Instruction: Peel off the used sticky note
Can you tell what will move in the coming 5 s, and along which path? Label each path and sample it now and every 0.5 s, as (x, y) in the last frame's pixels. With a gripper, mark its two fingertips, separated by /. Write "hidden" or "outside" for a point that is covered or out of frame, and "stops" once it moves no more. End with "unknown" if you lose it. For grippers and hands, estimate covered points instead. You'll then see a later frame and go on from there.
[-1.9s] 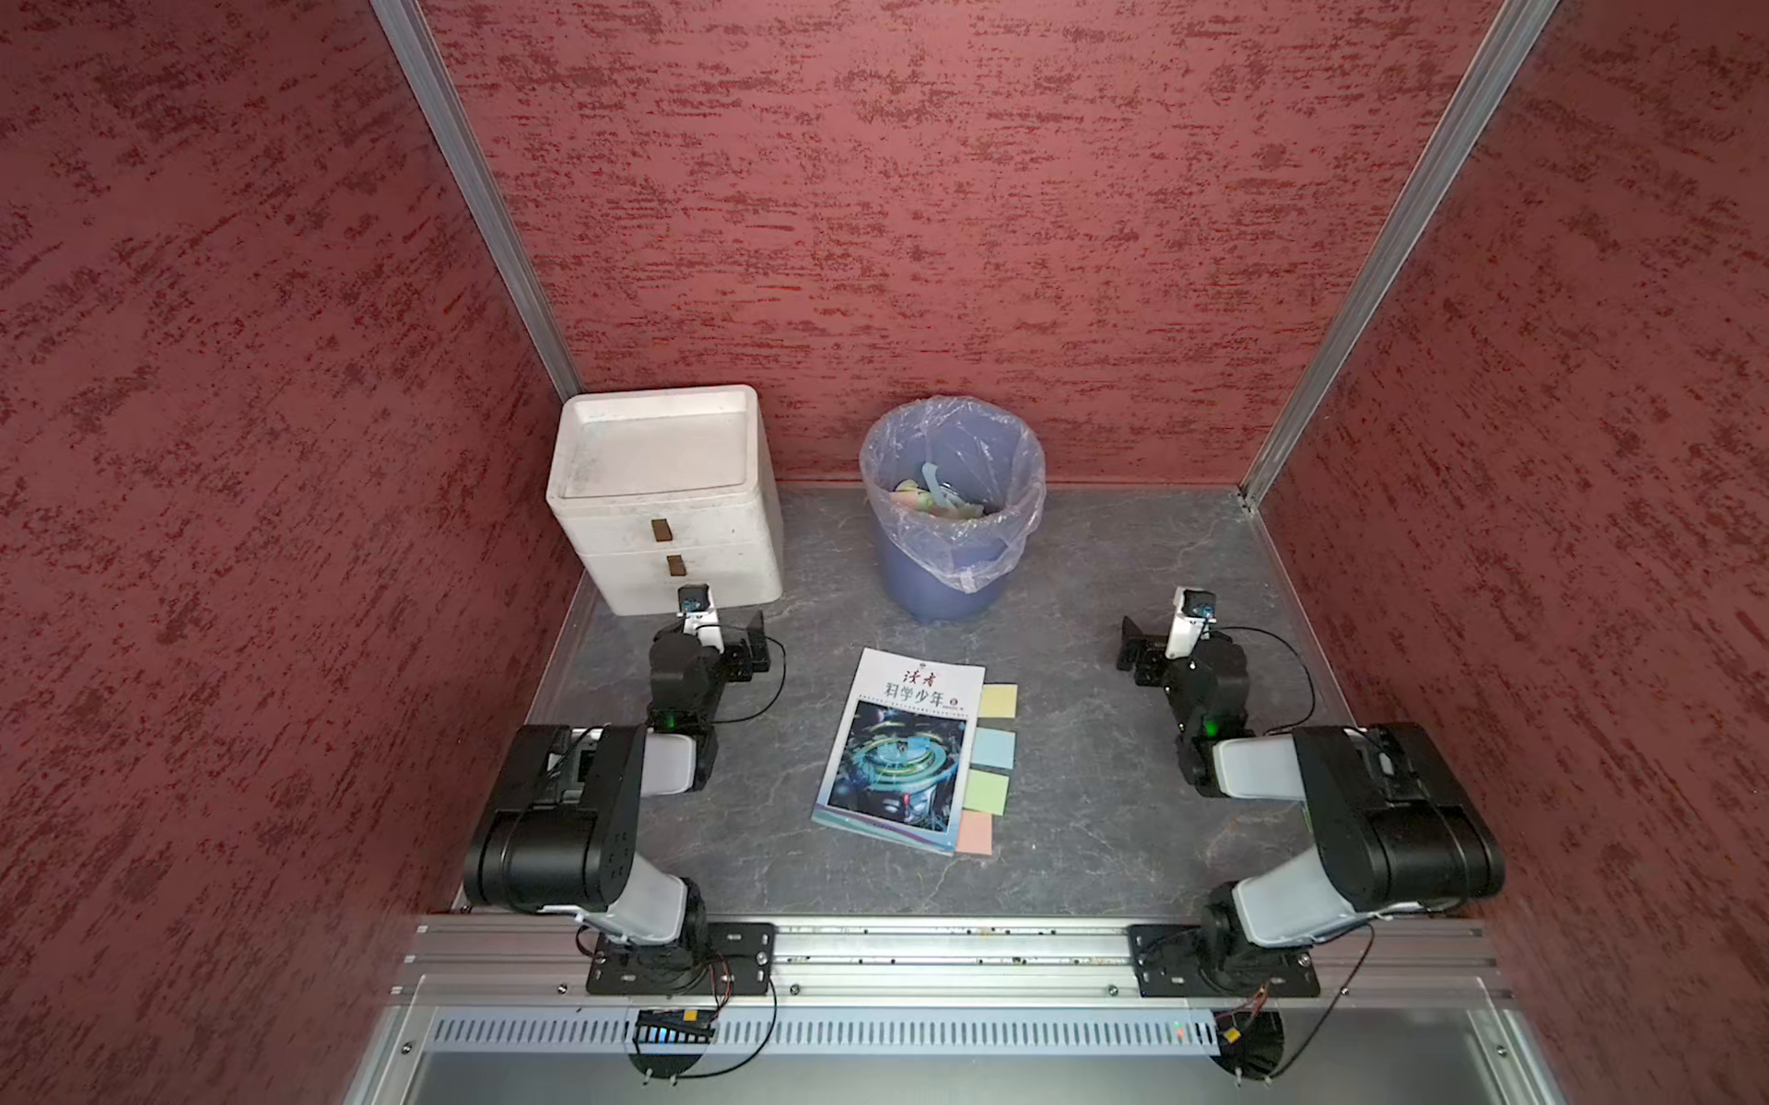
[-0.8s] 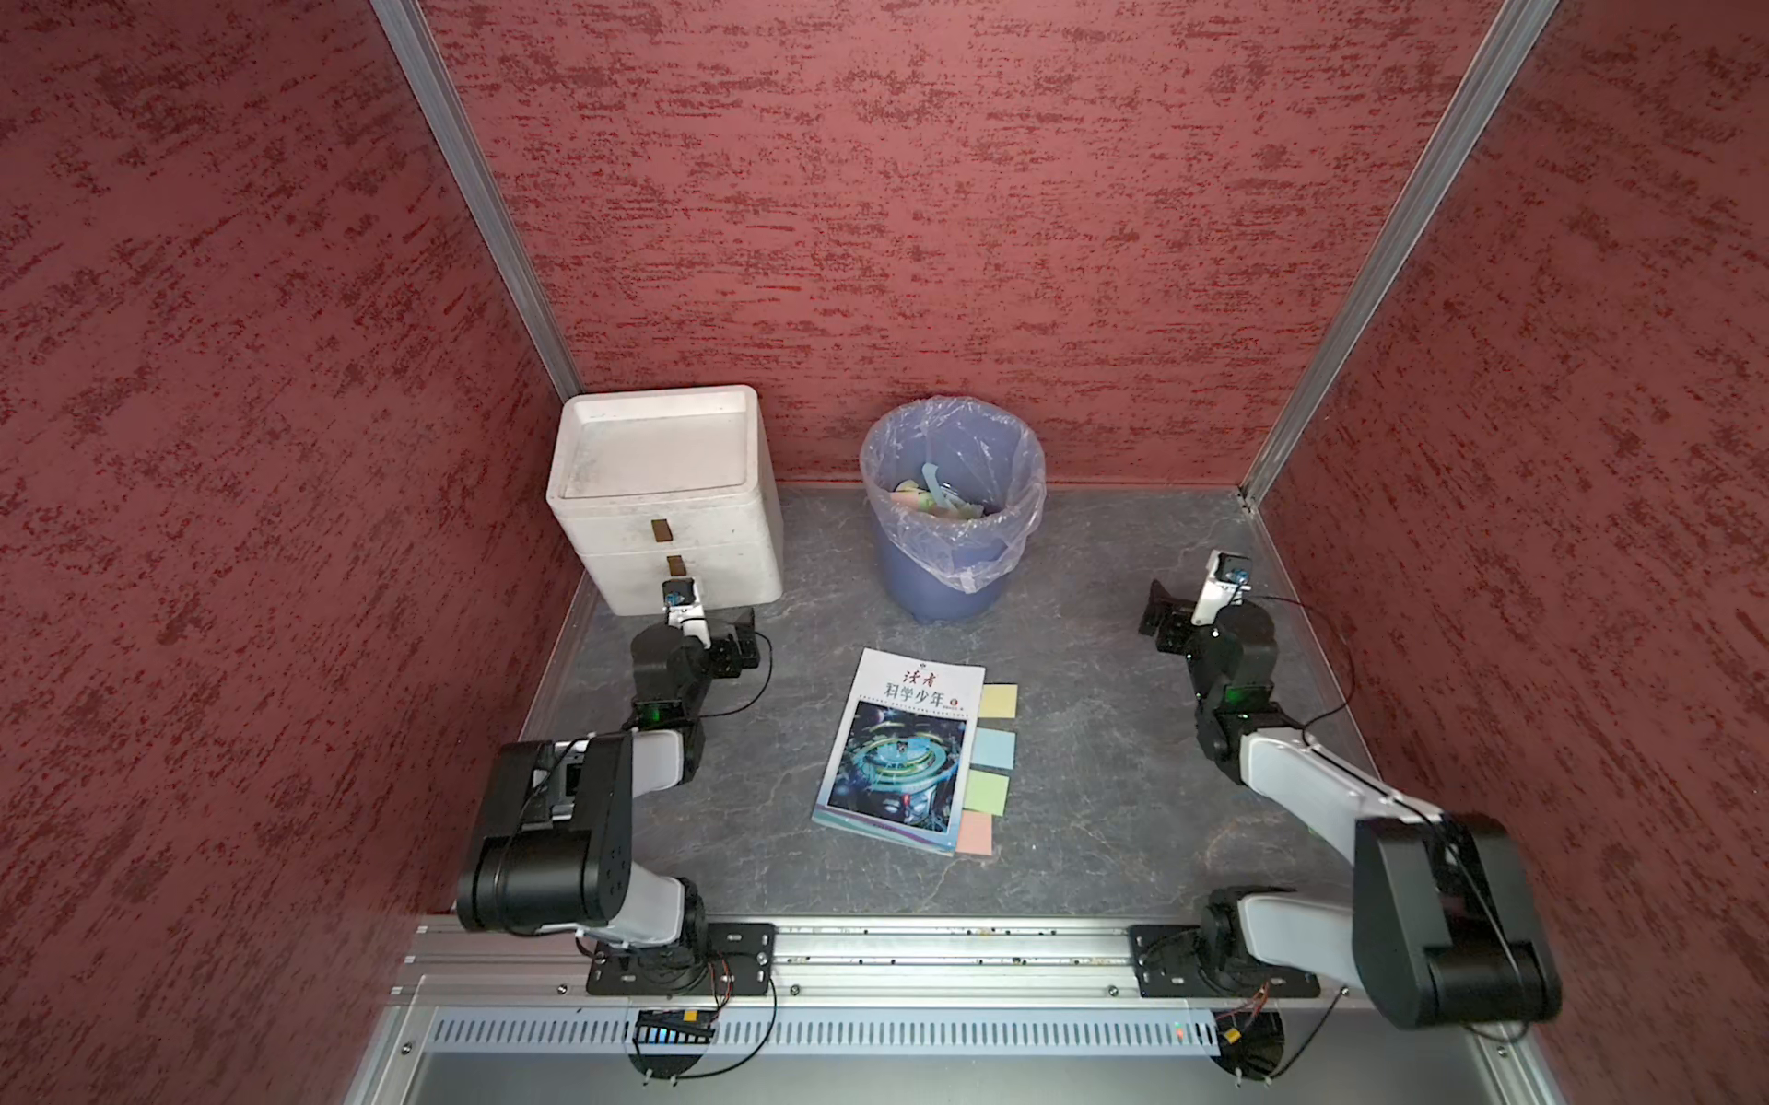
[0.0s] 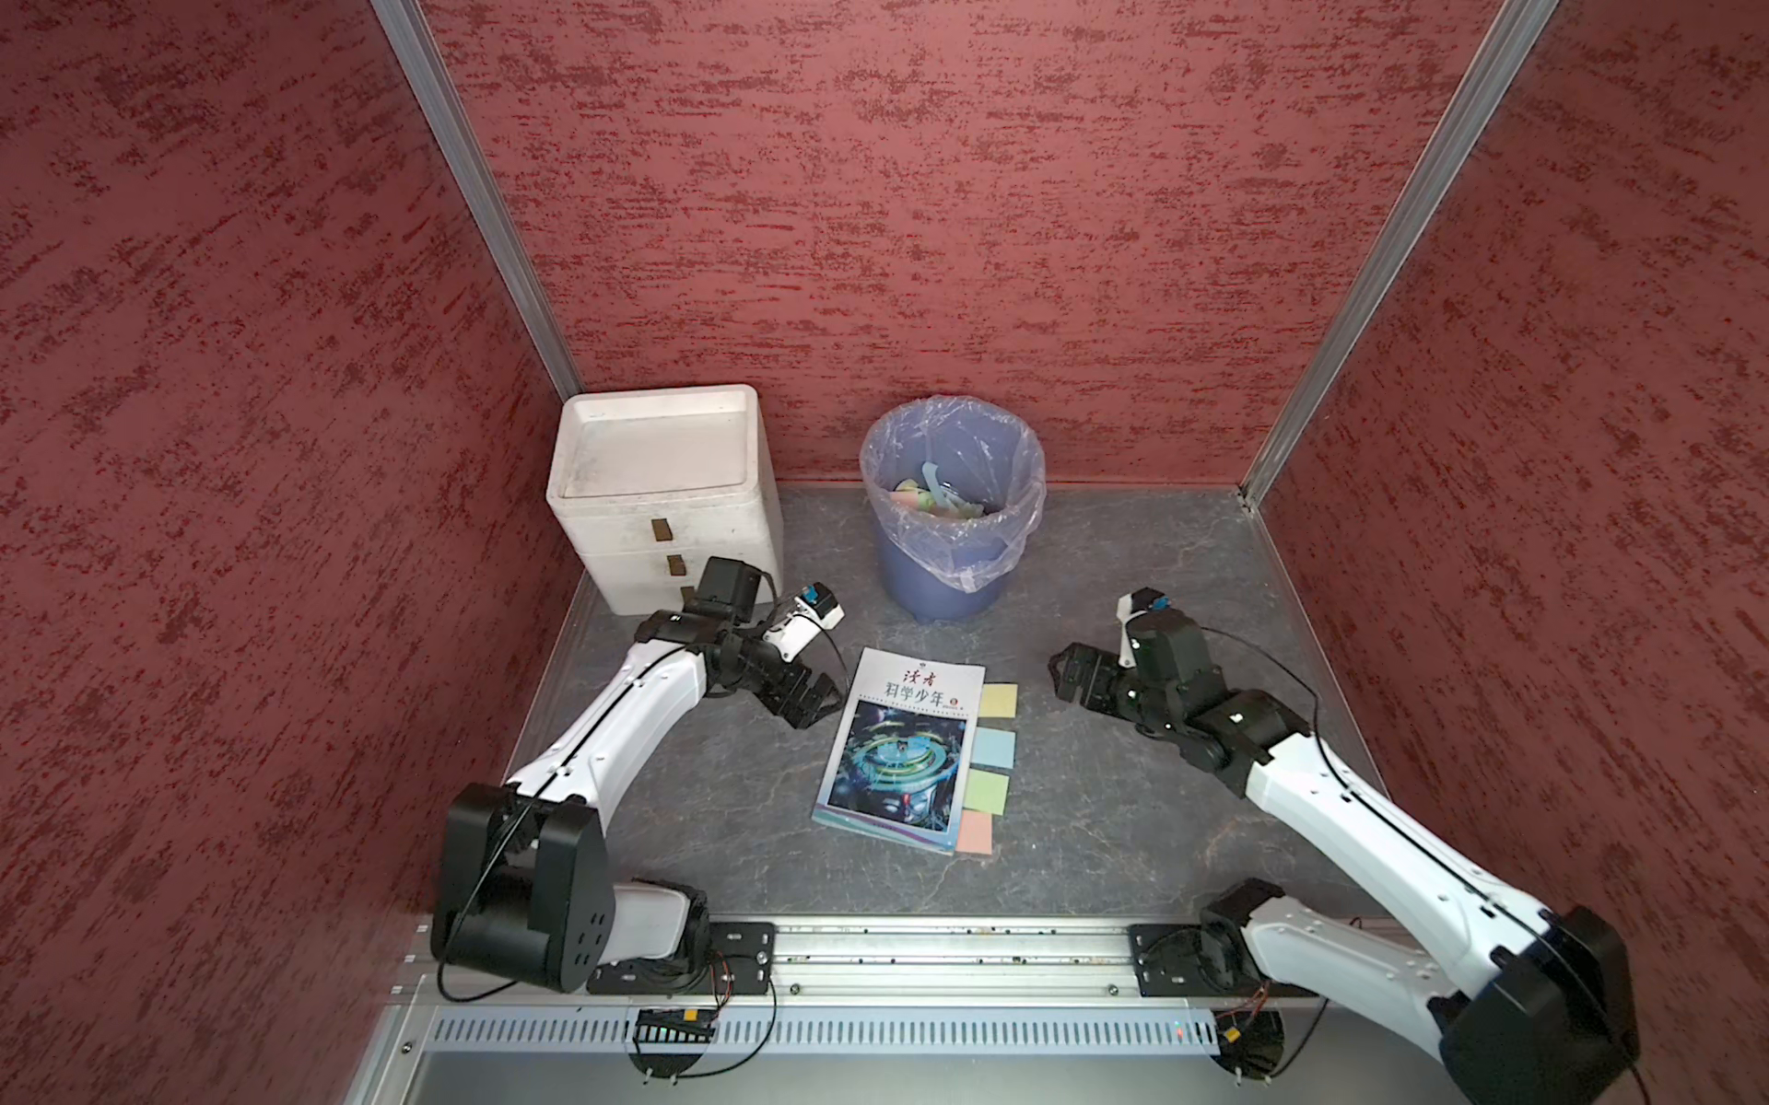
magazine: (901, 749) (901, 749) (912, 756) (931, 768) (934, 771) (934, 771) (922, 768) (893, 759) (876, 755) stops
blue sticky note: (990, 749) (990, 749) (1001, 753) (1019, 761) stops
green sticky note: (984, 790) (984, 790) (997, 796) (1018, 805) stops
pink sticky note: (973, 832) (973, 832) (987, 838) (1010, 849) stops
robot's left gripper: (799, 663)/(841, 703) (836, 696)/(868, 717) (838, 713)/(858, 723) (863, 737)/(873, 743) (864, 743)/(873, 749) (863, 740)/(869, 744) (865, 738)/(868, 741) (790, 657)/(799, 659) (764, 658)/(777, 661) (804, 721)/(814, 727) (797, 730)/(806, 738)
robot's right gripper: (1053, 662)/(1113, 680) (987, 690)/(1042, 706) (989, 700)/(1040, 719) (983, 699)/(1032, 720) (969, 707)/(1016, 727) (959, 692)/(1001, 712) (926, 700)/(964, 717) (854, 689)/(895, 702) (811, 718)/(857, 730) (919, 669)/(963, 689) (966, 683)/(1011, 708)

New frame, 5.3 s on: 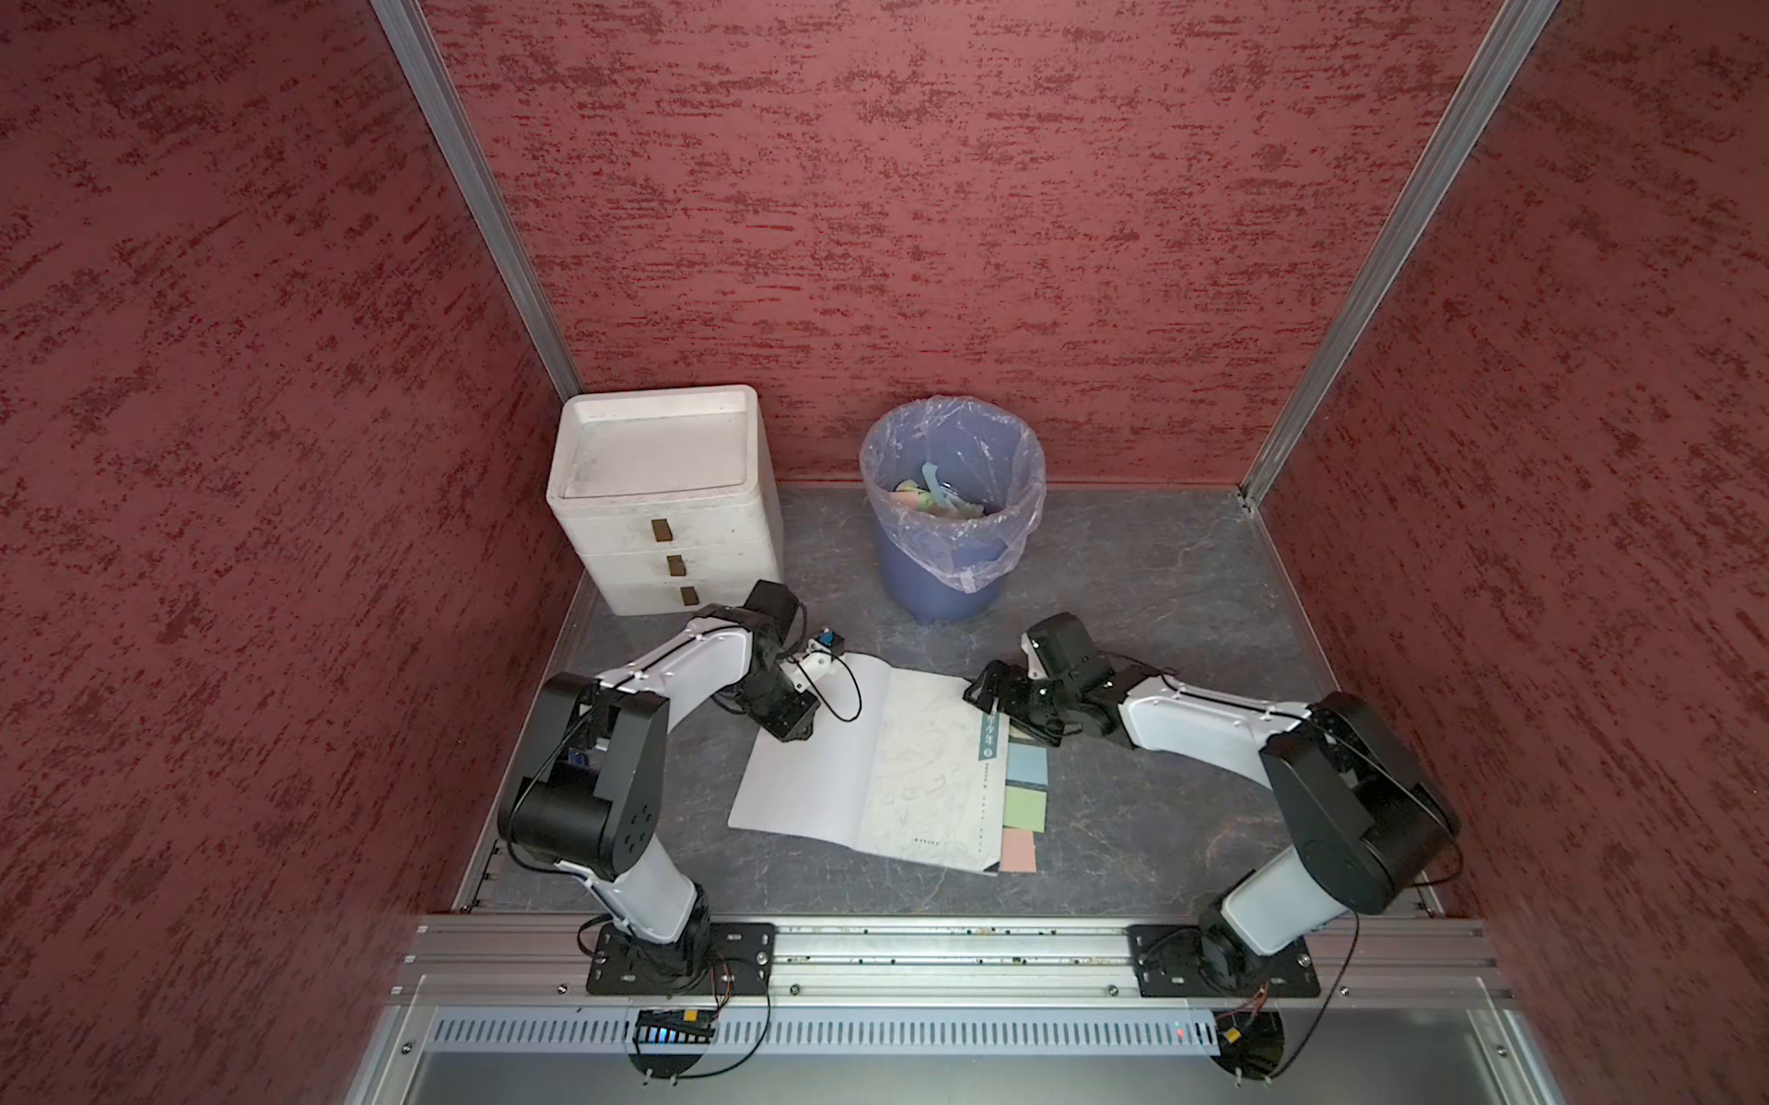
robot's left gripper: (798, 729)/(807, 736) (800, 726)/(808, 733) (793, 723)/(801, 728) (754, 704)/(762, 707) (775, 692)/(782, 696) (809, 715)/(815, 720) (815, 681)/(830, 696) (925, 712)/(933, 727) (968, 692)/(970, 697) stops
robot's right gripper: (967, 694)/(1012, 718) (955, 690)/(995, 714) (906, 702)/(945, 719) (825, 714)/(869, 726) (816, 709)/(859, 723) (855, 706)/(892, 724) (982, 664)/(1025, 685) (1020, 701)/(1047, 717) (1014, 699)/(1030, 709) (1019, 682)/(1034, 695) (1022, 689)/(1024, 690)

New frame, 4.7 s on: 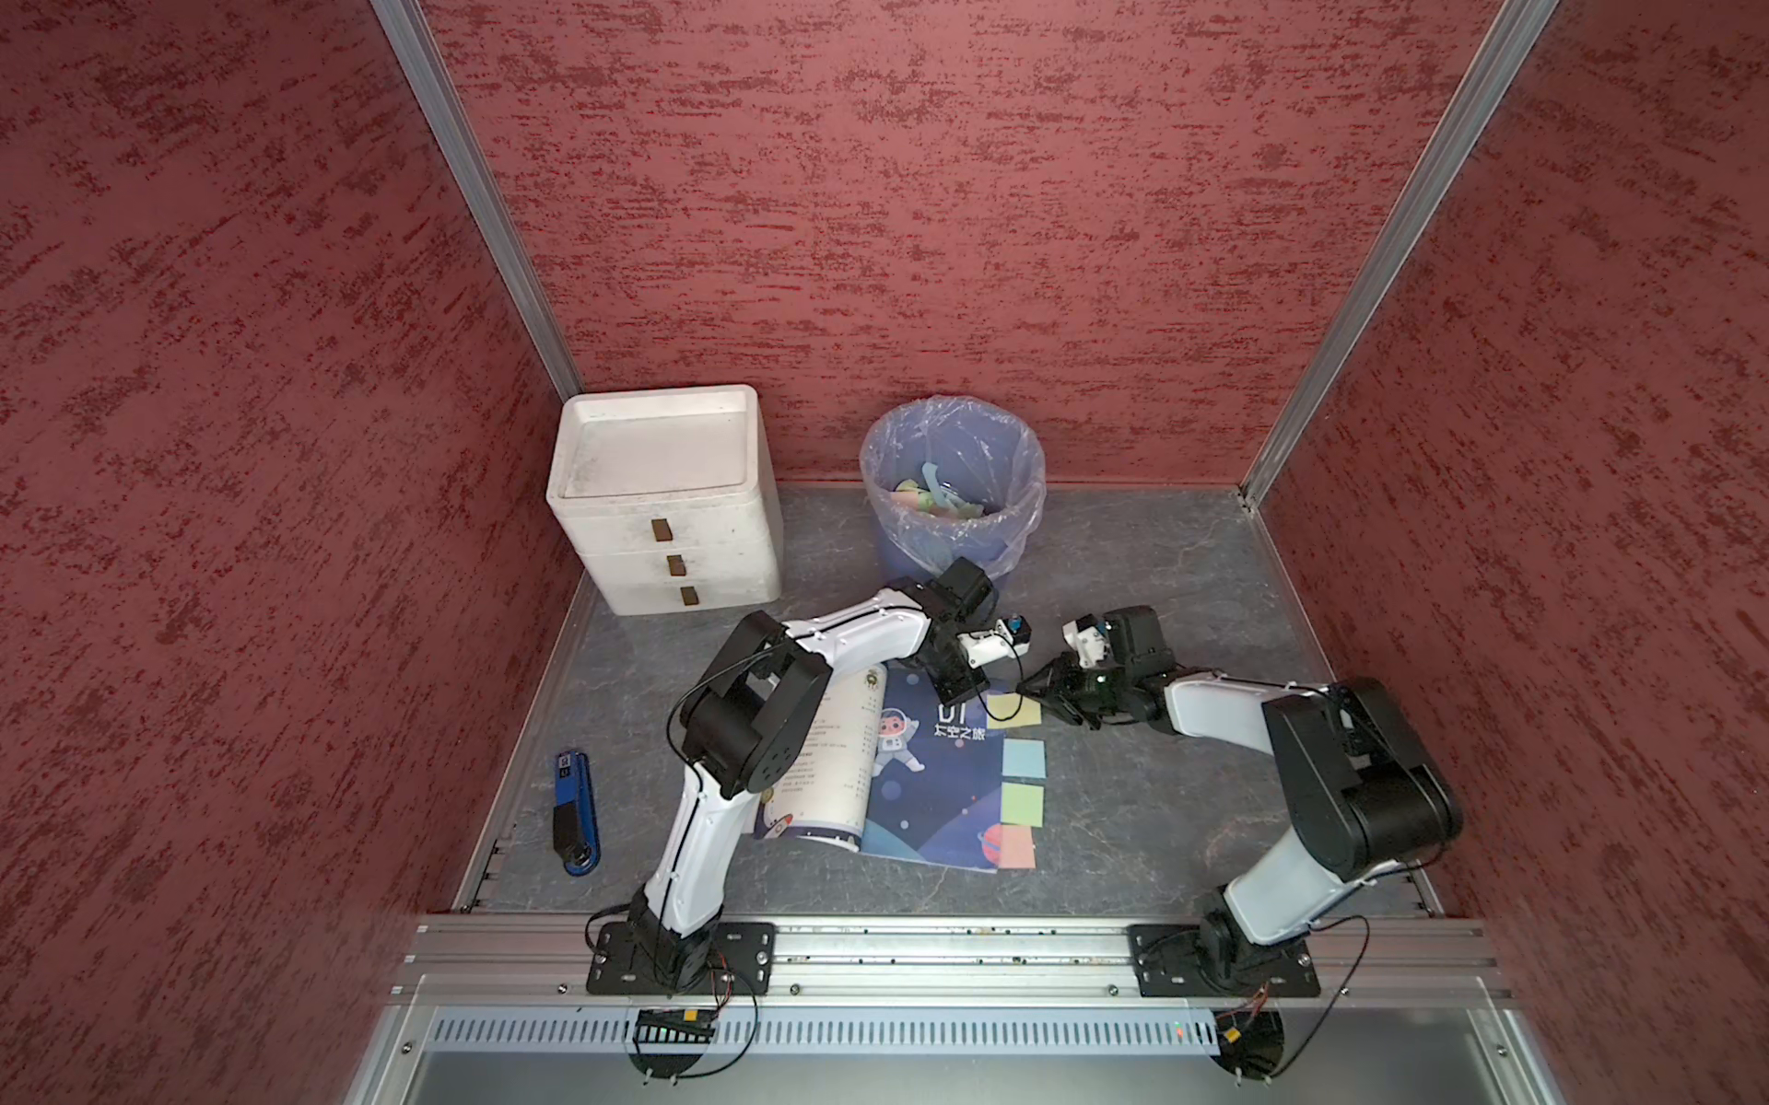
yellow sticky note: (1014, 710) (1014, 713) (1015, 717) (1017, 722) (1022, 715) (1060, 658) (1039, 514) (970, 482) (944, 488) (945, 506) (945, 506)
robot's left gripper: (972, 693)/(973, 694) (977, 695)/(977, 696) (978, 696)/(978, 697) (972, 693)/(972, 694) (971, 693)/(972, 694) (950, 694)/(950, 695) (855, 691)/(862, 699) (830, 717)/(836, 725) (822, 724)/(828, 731) (817, 741)/(820, 746) (824, 770)/(825, 773)
robot's right gripper: (1019, 687)/(1028, 695) (1023, 692)/(1024, 693) (1013, 698)/(1015, 698) (1014, 706)/(1015, 706) (1007, 718)/(1008, 717) (1046, 690)/(1047, 690) (1056, 490)/(1058, 490) (953, 434)/(956, 434) (934, 432)/(969, 424) (1001, 569)/(1035, 572) (1000, 735)/(1025, 750)

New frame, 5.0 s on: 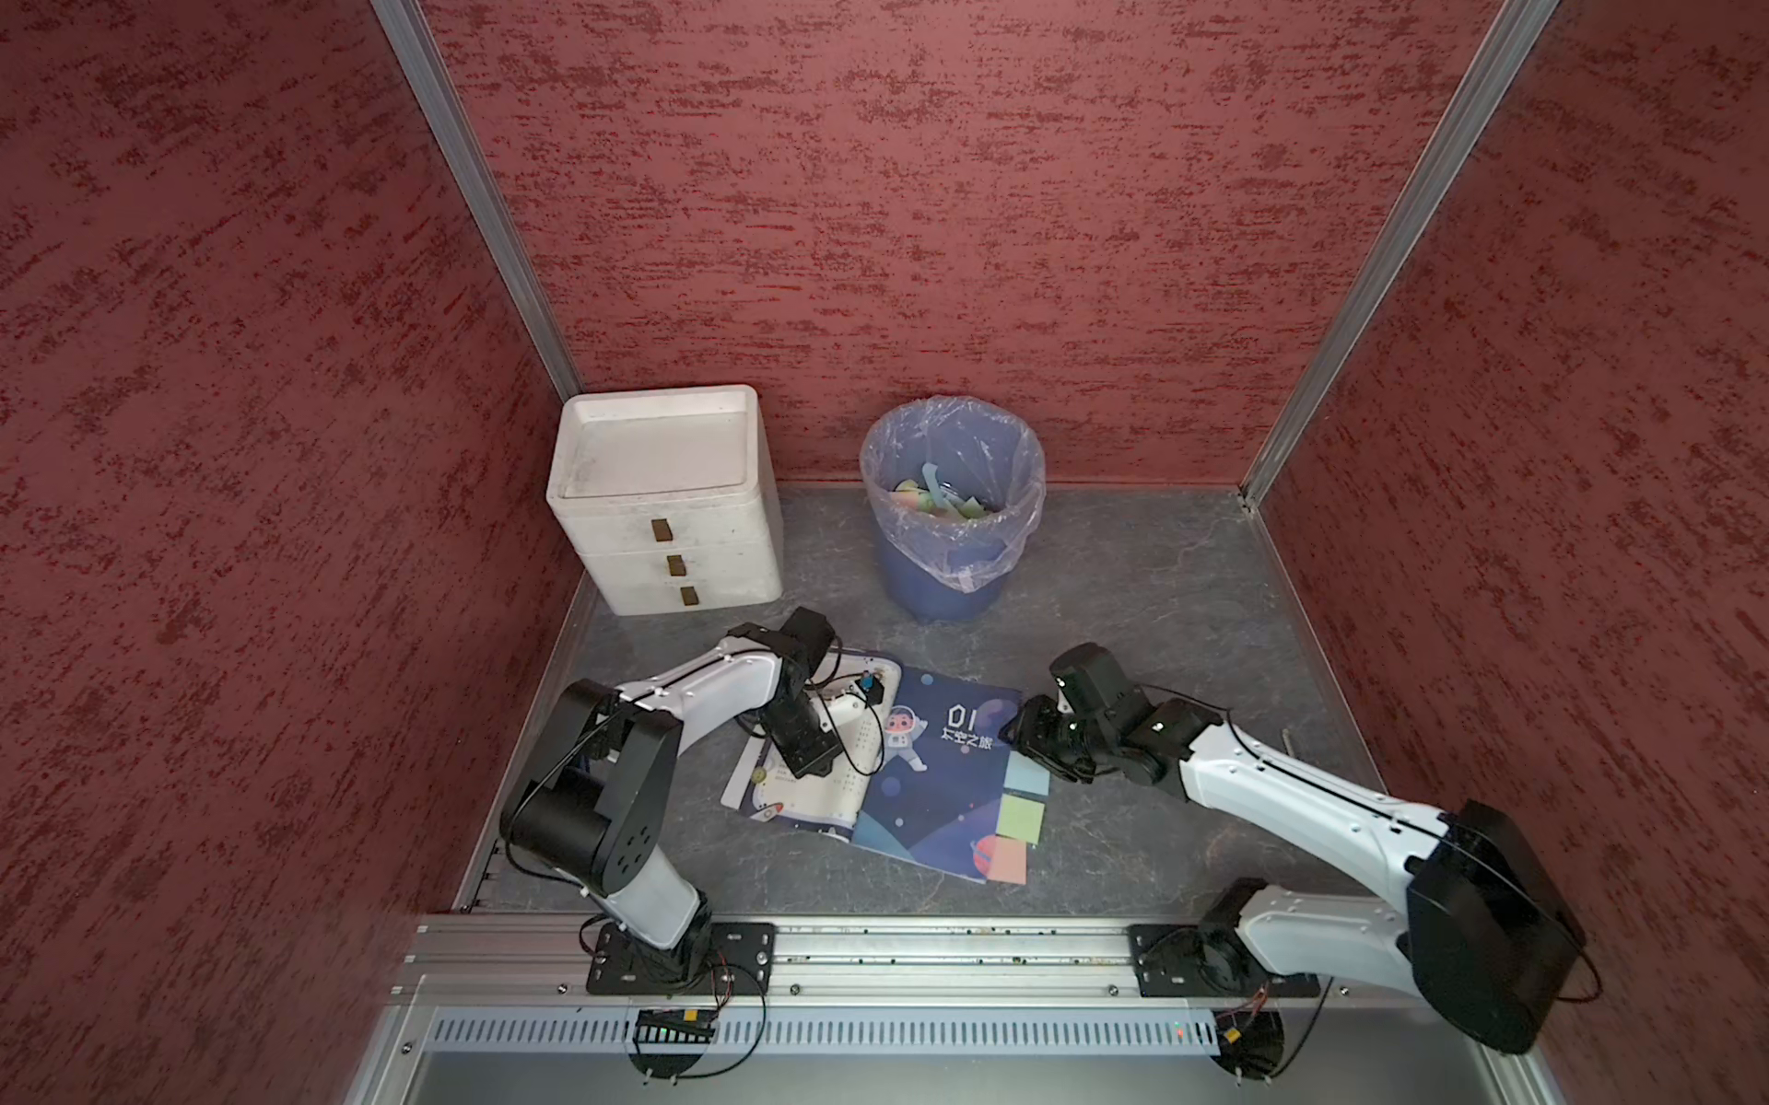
magazine: (876, 757) (876, 757) (876, 757) (873, 757) (869, 757) (857, 756) (839, 754) (826, 757) (851, 760) (877, 762) (876, 761)
blue sticky note: (1025, 773) (1025, 776) (1023, 779) (1018, 776) (1014, 772) (1003, 769) (990, 766) (973, 760) (998, 762) (1025, 768) (1025, 761)
green sticky note: (1020, 818) (1020, 818) (1020, 820) (1017, 817) (1013, 814) (1002, 810) (985, 807) (970, 807) (1000, 807) (1028, 816) (1029, 811)
pink sticky note: (1006, 859) (1006, 859) (1006, 859) (1004, 857) (1001, 855) (991, 852) (976, 849) (962, 848) (992, 851) (1020, 861) (1023, 853)
robot's left gripper: (824, 770)/(825, 773) (824, 773)/(825, 774) (825, 775)/(825, 776) (826, 776)/(826, 777) (826, 778)/(827, 779) (826, 779)/(827, 780) (815, 749)/(815, 750) (747, 731)/(748, 731) (759, 760)/(760, 762) (800, 754)/(801, 755) (781, 743)/(782, 744)
robot's right gripper: (1000, 735)/(1025, 750) (977, 745)/(999, 761) (982, 752)/(1004, 767) (988, 759)/(1010, 774) (974, 753)/(996, 767) (950, 747)/(971, 760) (904, 740)/(917, 745) (875, 738)/(883, 739) (915, 740)/(917, 740) (943, 743)/(946, 743) (916, 728)/(919, 728)

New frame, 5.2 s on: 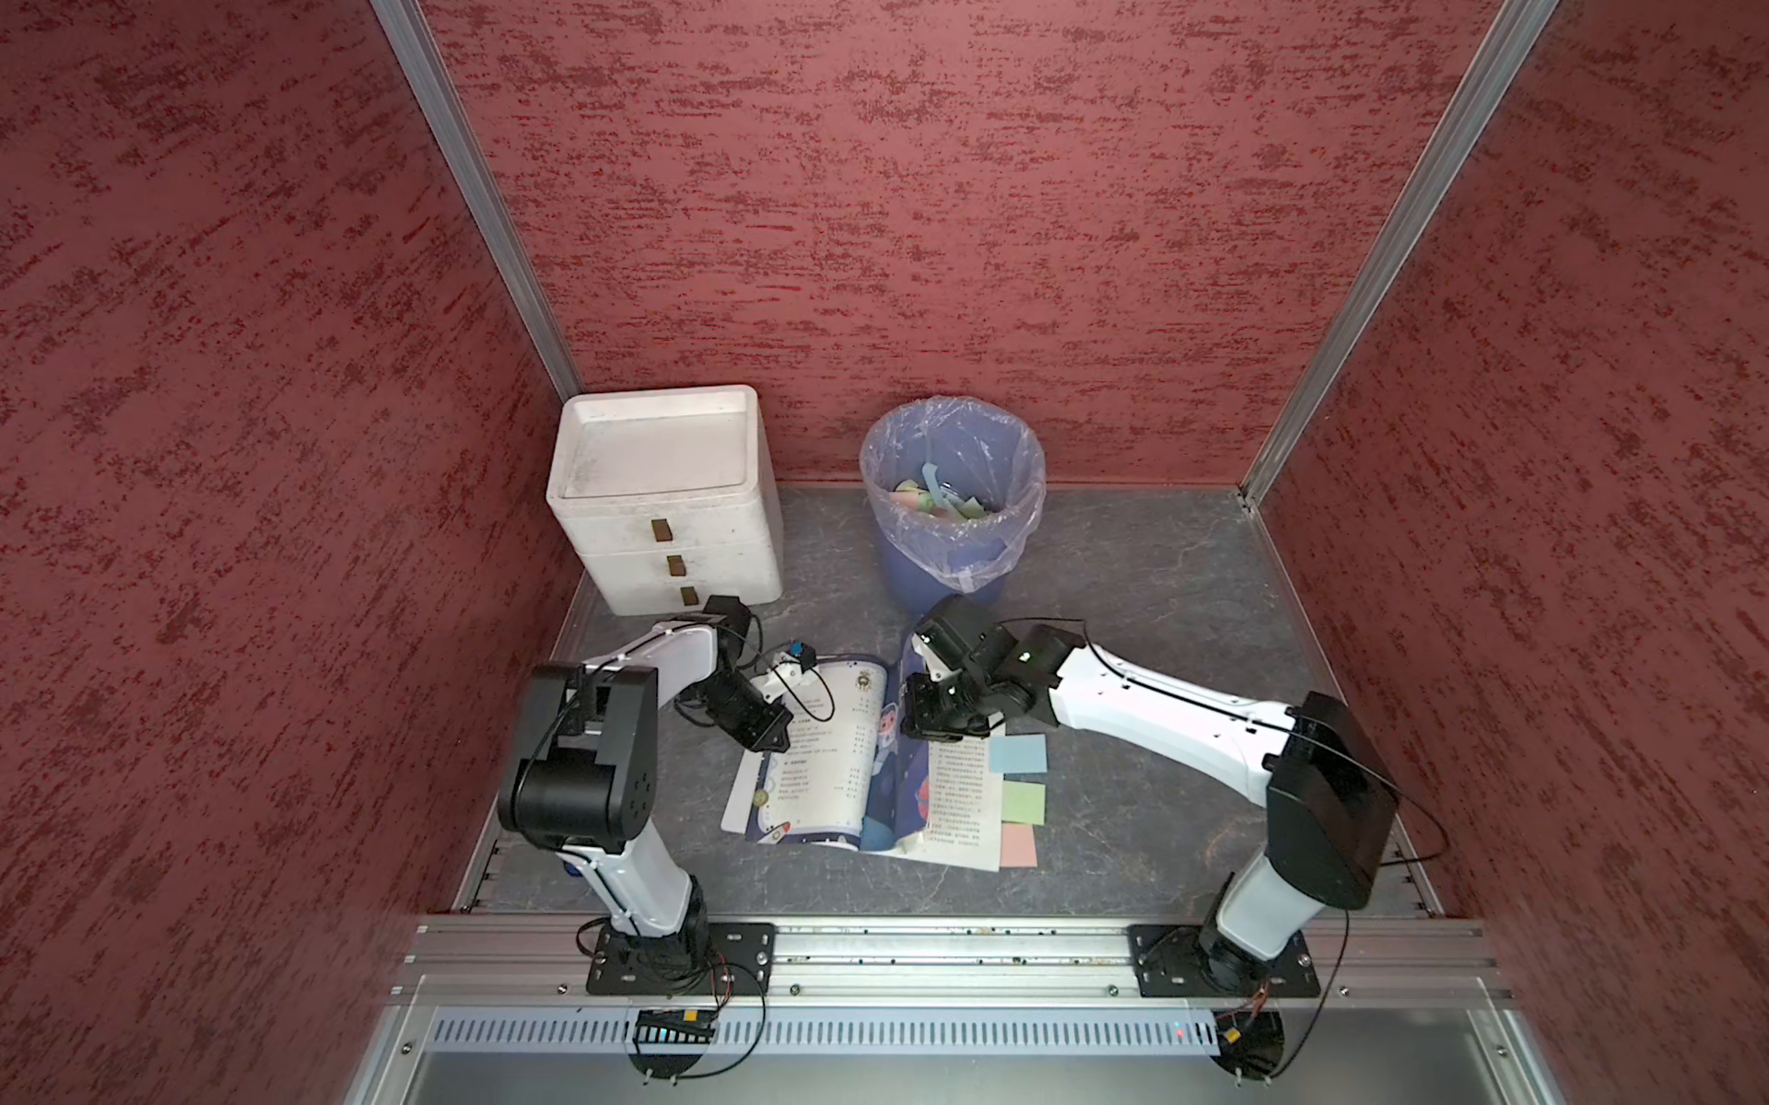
robot's left gripper: (784, 748)/(785, 748) (782, 747)/(783, 747) (741, 711)/(742, 712) (757, 690)/(758, 690) (852, 698)/(852, 699) (930, 711)/(934, 718) (980, 717)/(982, 721) (987, 710)/(988, 713) stops
robot's right gripper: (903, 729)/(906, 729) (826, 713)/(833, 715) (776, 703)/(820, 717) (770, 702)/(822, 714) (982, 699)/(1052, 705) (1030, 736)/(1072, 753) (1013, 739)/(1041, 756) (1021, 741)/(1044, 758) (1017, 742)/(1028, 749) (1023, 739)/(1024, 740) (1012, 749)/(1013, 749)

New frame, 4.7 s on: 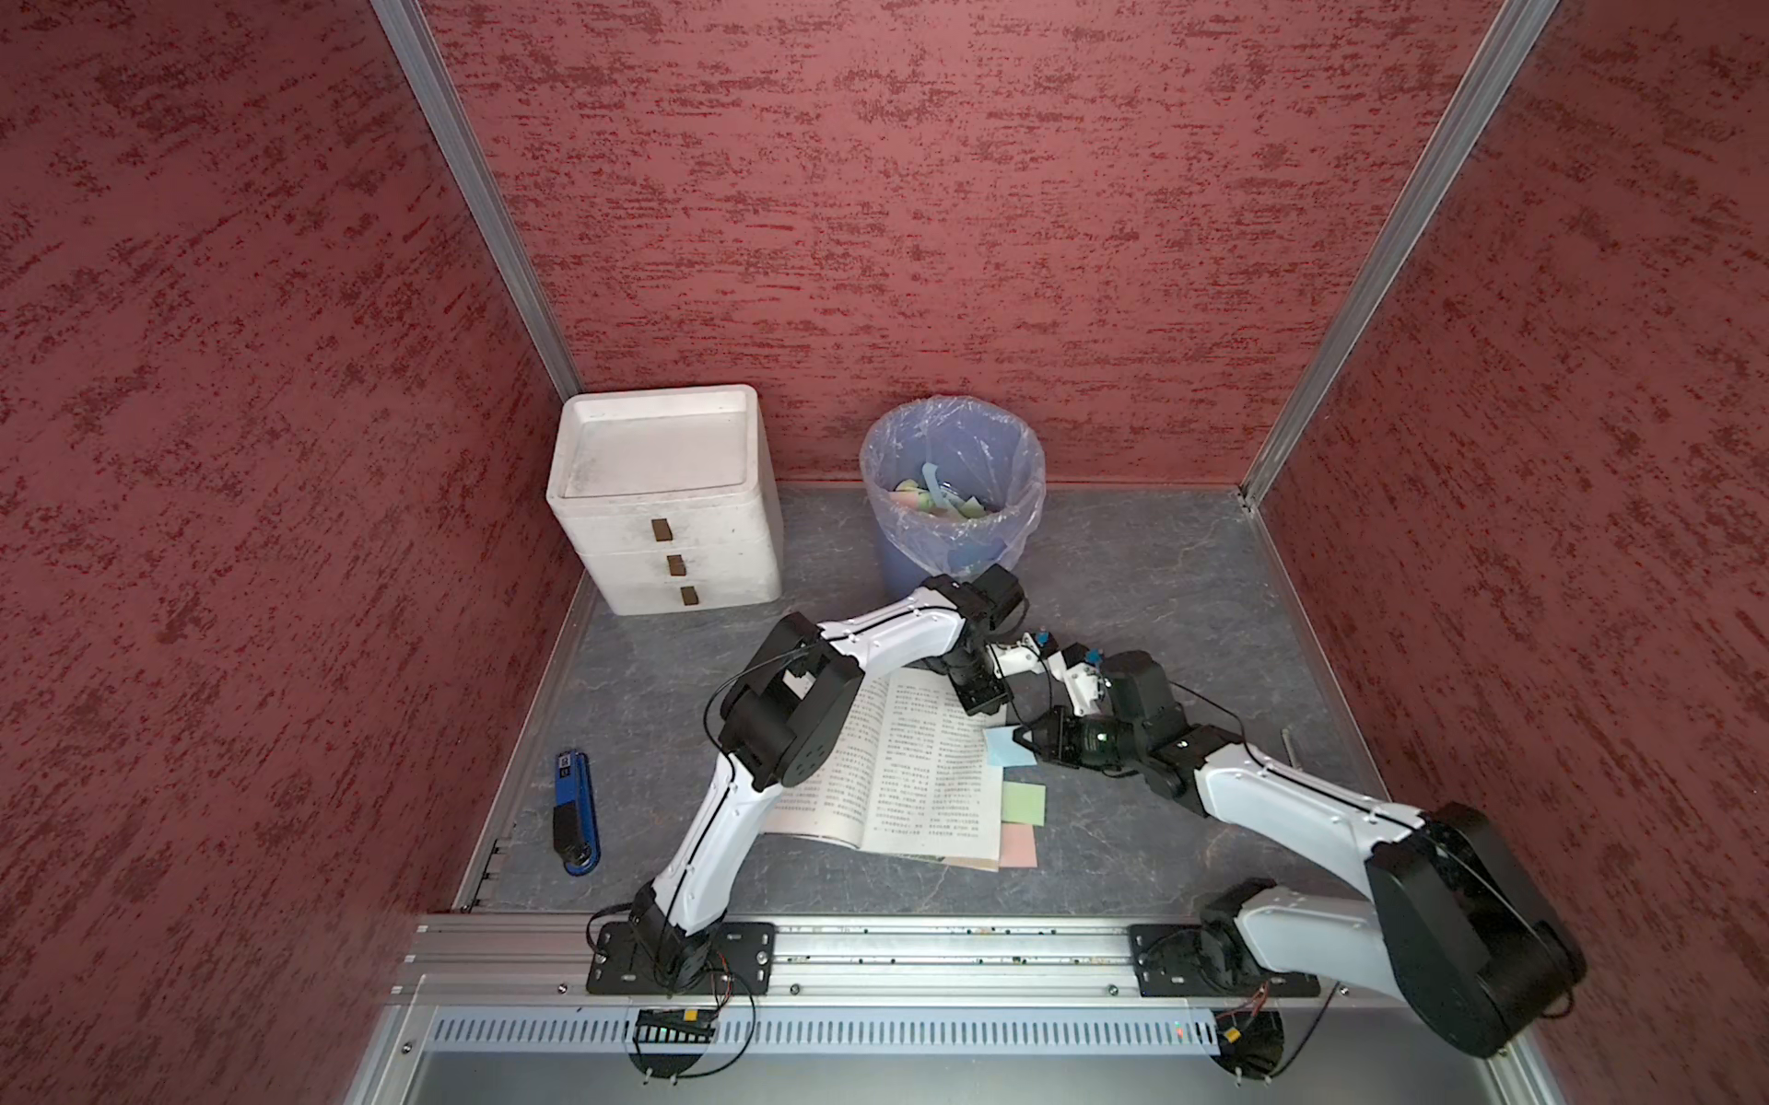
blue sticky note: (1009, 746) (1016, 760) (1052, 704) (1043, 575) (972, 466) (943, 461) (949, 486) stops
robot's left gripper: (992, 710)/(993, 711) (991, 709)/(991, 710) (963, 704)/(964, 705) (866, 709)/(866, 709) (820, 721)/(821, 722) (799, 751)/(799, 752) (802, 753)/(803, 754) (808, 764)/(809, 765) stops
robot's right gripper: (1014, 736)/(1015, 736) (1016, 754)/(1017, 754) (1066, 699)/(1067, 698) (1060, 561)/(1062, 561) (982, 428)/(983, 429) (960, 444)/(962, 444) (921, 430)/(963, 421) (988, 610)/(1032, 609) (998, 777)/(1036, 789) (980, 787)/(1014, 803) (974, 788)/(1008, 804)

